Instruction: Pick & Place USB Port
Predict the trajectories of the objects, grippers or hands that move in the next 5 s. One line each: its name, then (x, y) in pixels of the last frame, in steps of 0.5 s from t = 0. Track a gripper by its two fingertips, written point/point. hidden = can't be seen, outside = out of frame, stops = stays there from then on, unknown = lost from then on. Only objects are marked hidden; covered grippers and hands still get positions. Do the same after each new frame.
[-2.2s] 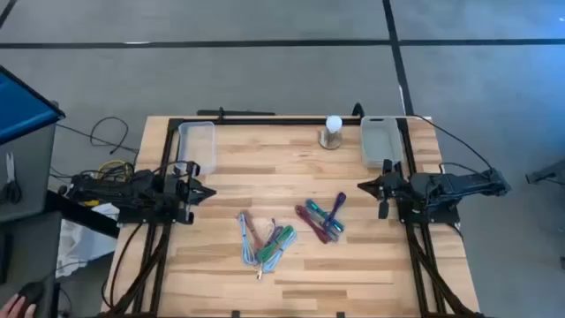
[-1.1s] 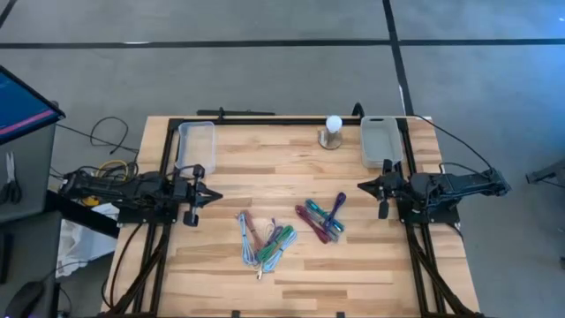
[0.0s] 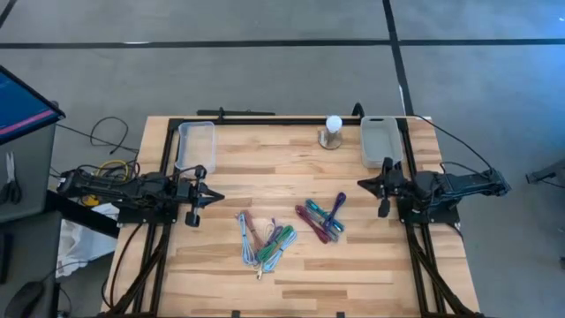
purple coiled cable: (335, 210) (335, 210) (335, 210) (335, 210) (335, 210) (335, 210) (335, 210) (335, 210) (335, 210) (325, 199) (315, 187)
robot's left gripper: (225, 198)/(225, 199) (223, 195)/(223, 196) (226, 189)/(226, 190) (245, 184)/(245, 184) (257, 184)/(257, 184) (256, 183)/(256, 183) (256, 183)/(256, 183) (256, 183)/(256, 183) (256, 183)/(256, 184) (256, 183)/(256, 184) (256, 173)/(256, 174)
robot's right gripper: (358, 182)/(358, 182) (360, 177)/(360, 177) (358, 182)/(359, 181) (354, 183)/(354, 180) (345, 191)/(345, 188) (346, 197)/(345, 191) (345, 209)/(341, 197) (340, 214)/(337, 206) (337, 212)/(335, 207) (334, 203)/(334, 203) (319, 188)/(319, 188)

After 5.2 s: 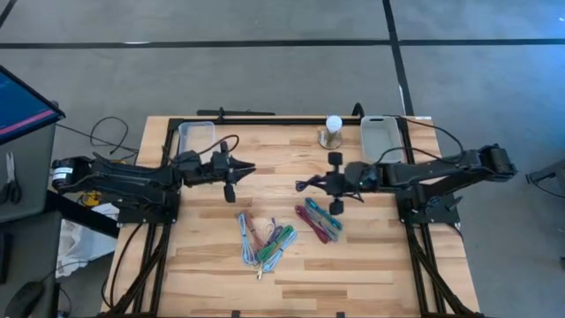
purple coiled cable: (312, 183) (294, 178) (277, 173) (269, 170) (265, 170) (262, 169) (261, 169) (261, 169) (260, 169) (251, 163) (228, 148)
robot's left gripper: (256, 167)/(256, 170) (260, 170)/(260, 177) (260, 169)/(260, 178) (260, 170)/(260, 175) (260, 171)/(260, 174) (260, 169)/(260, 178) (260, 167)/(260, 176) (260, 170)/(260, 170) (260, 170)/(260, 171) (252, 163)/(252, 163) (226, 147)/(226, 147)
robot's right gripper: (309, 184)/(309, 184) (282, 177)/(282, 177) (267, 173)/(267, 173) (265, 170)/(265, 170) (263, 167)/(263, 167) (265, 172)/(265, 172) (263, 172)/(263, 172) (263, 173)/(263, 173) (264, 175)/(264, 173) (282, 170)/(282, 167) (306, 166)/(306, 163)

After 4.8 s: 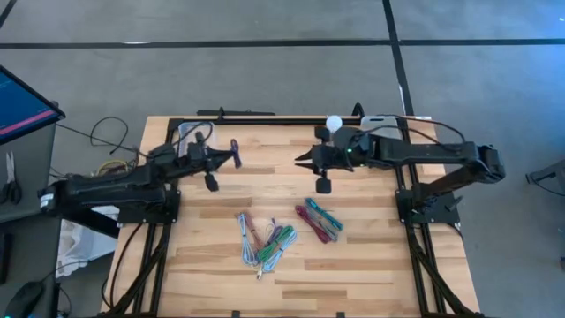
purple coiled cable: (236, 153) (217, 140) (200, 135) (196, 139) (199, 145) (202, 149) stops
robot's left gripper: (234, 153)/(234, 153) (217, 140)/(217, 140) (201, 132)/(201, 132) (197, 142)/(197, 142) (196, 144)/(199, 145) (219, 146)/(221, 149) (230, 155)/(231, 157) (234, 165)/(235, 167) stops
robot's right gripper: (296, 165)/(296, 161) (320, 173)/(320, 170) (338, 182)/(338, 179) (338, 183)/(338, 179) (338, 181)/(338, 178) (337, 182)/(336, 179) (348, 178)/(348, 175) (360, 166)/(361, 164) (353, 178)/(355, 175) (336, 202)/(338, 194) (332, 221)/(333, 212)

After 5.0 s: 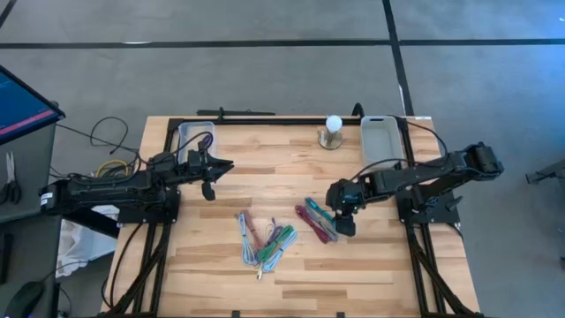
teal coiled cable: (324, 214) (324, 214) (323, 215) (322, 214) (316, 202) (299, 187) (279, 179) (260, 173) (252, 174) stops
robot's left gripper: (234, 163)/(234, 166) (234, 163)/(234, 166) (234, 164)/(234, 167) (234, 164)/(234, 167) (234, 164)/(234, 167) (239, 163)/(239, 167) (247, 167)/(247, 173) (248, 173)/(247, 180) (248, 172)/(247, 179) (247, 171)/(247, 177) (247, 173)/(247, 174)
robot's right gripper: (332, 220)/(332, 211) (331, 227)/(333, 217) (329, 224)/(330, 216) (333, 218)/(333, 216) (329, 204)/(329, 203) (308, 185)/(308, 184) (284, 184)/(284, 183) (268, 177)/(268, 176) (260, 179)/(260, 178) stops

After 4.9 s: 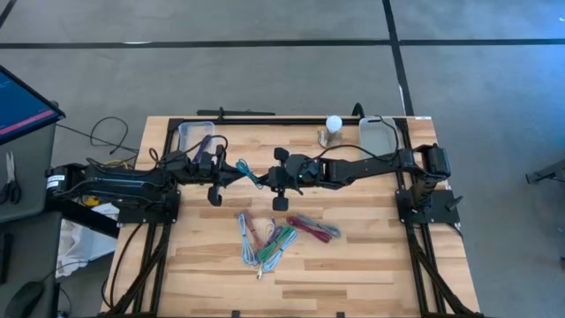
teal coiled cable: (250, 174) (251, 173) (238, 162) (219, 152) (205, 145) (195, 140) (197, 143) (196, 144) (195, 140) hidden hidden
robot's left gripper: (247, 174)/(247, 174) (247, 174)/(247, 174) (236, 160)/(236, 160) (212, 150)/(212, 150) (203, 145)/(203, 145) (190, 135)/(190, 135) (198, 143)/(198, 143) (196, 143)/(198, 143) (194, 139)/(199, 141) (220, 137)/(223, 140) (226, 142)/(227, 146)
robot's right gripper: (257, 182)/(257, 181) (262, 185)/(262, 178) (285, 180)/(284, 173) (298, 180)/(298, 172) (321, 172)/(322, 165) (352, 170)/(354, 164) (354, 176)/(356, 170) (354, 176)/(356, 170) (354, 176)/(356, 170) (354, 173)/(357, 167) (354, 168)/(357, 162)

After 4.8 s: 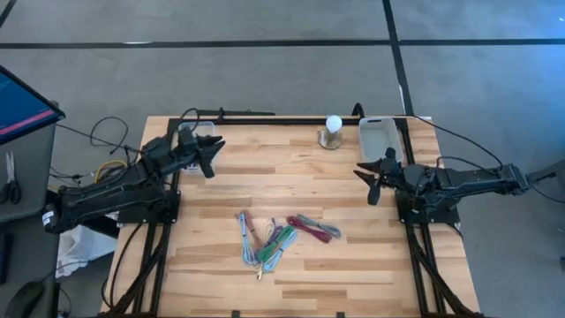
gray coiled cable: (319, 225) (319, 225) (319, 225) (319, 225) (319, 225) (318, 226) (318, 228) (318, 231) (321, 221) (328, 213) (331, 210)
robot's left gripper: (223, 138)/(226, 142) (229, 152)/(229, 157) (231, 160)/(231, 165) stops
robot's right gripper: (354, 170)/(357, 164) (347, 185)/(348, 179) (341, 211)/(340, 205) (336, 220)/(337, 214) (334, 226)/(336, 220) (333, 233)/(335, 227) (333, 239)/(334, 233) (333, 234)/(333, 233) (336, 220)/(336, 220) (342, 199)/(342, 199) (342, 217)/(343, 216)

